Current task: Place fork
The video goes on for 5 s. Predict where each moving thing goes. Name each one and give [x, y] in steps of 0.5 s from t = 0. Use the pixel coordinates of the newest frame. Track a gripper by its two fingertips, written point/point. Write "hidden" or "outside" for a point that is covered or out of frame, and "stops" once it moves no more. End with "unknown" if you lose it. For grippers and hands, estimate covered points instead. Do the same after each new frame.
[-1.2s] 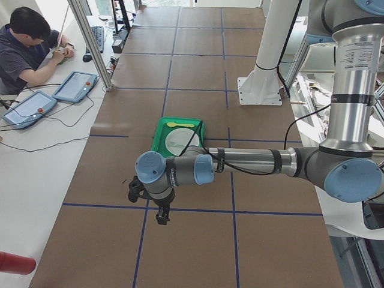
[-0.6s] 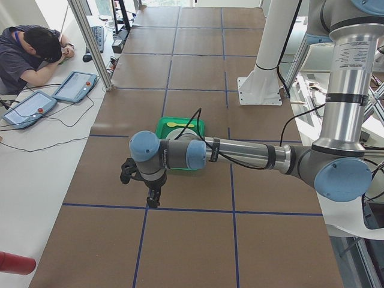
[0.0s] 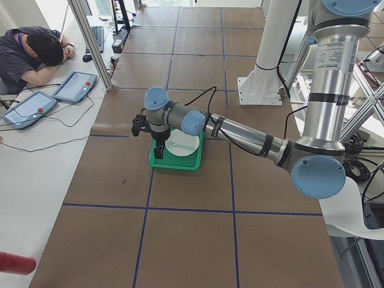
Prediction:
pale green plastic fork: [182, 146] [182, 146] [182, 146] [182, 146] [182, 146] [182, 146] [182, 145] [183, 144] [181, 144] [180, 147] [178, 154]
black robot gripper: [158, 159]/[159, 156] [164, 153]/[165, 150] [170, 147]/[171, 144] [172, 149]/[173, 146] [174, 150]/[173, 147] [175, 150]/[173, 147] [176, 149]/[174, 146] [177, 146]/[175, 144] [176, 145]/[174, 144] [174, 149]/[172, 147] [172, 156]/[170, 154]

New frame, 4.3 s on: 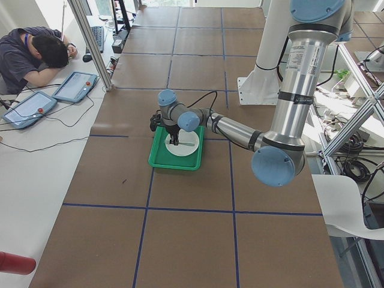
pale green plastic fork: [181, 143] [179, 151] [178, 158] [177, 161] [177, 161] [177, 161] hidden hidden hidden hidden hidden
black robot gripper: [175, 145]/[173, 143] [173, 152]/[171, 150] [171, 159]/[168, 157] [163, 169]/[160, 167] [151, 181]/[146, 179] [139, 194]/[134, 192] [156, 225]/[154, 223] [161, 224]/[160, 223] [163, 223]/[164, 221] stops

